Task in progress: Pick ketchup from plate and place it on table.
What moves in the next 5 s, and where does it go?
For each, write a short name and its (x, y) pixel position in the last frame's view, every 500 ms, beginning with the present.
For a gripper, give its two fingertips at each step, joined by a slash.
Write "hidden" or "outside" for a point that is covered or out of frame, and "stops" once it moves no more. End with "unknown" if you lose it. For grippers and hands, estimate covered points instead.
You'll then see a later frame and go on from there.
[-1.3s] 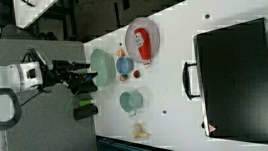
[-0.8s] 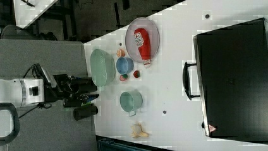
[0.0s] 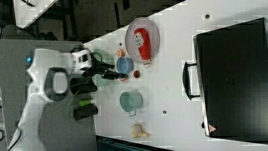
red ketchup bottle: (143, 45) (143, 45) (143, 45) (143, 45) (141, 46) (137, 46) (121, 47) (108, 52) (130, 64) (151, 76) (164, 83)
robot gripper: (127, 76)/(114, 67) (138, 65)/(127, 61) (147, 57)/(136, 56) (154, 52)/(143, 50) (152, 51)/(142, 50) (147, 51)/(138, 50) (131, 55)/(122, 54) (118, 62)/(108, 61) (135, 74)/(126, 74) (152, 87)/(143, 86) (152, 94)/(144, 91)

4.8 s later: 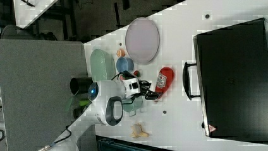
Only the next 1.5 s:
robot gripper: (162, 94)/(154, 93) (138, 92)/(130, 86) (115, 91)/(106, 79) (95, 89)/(85, 73)

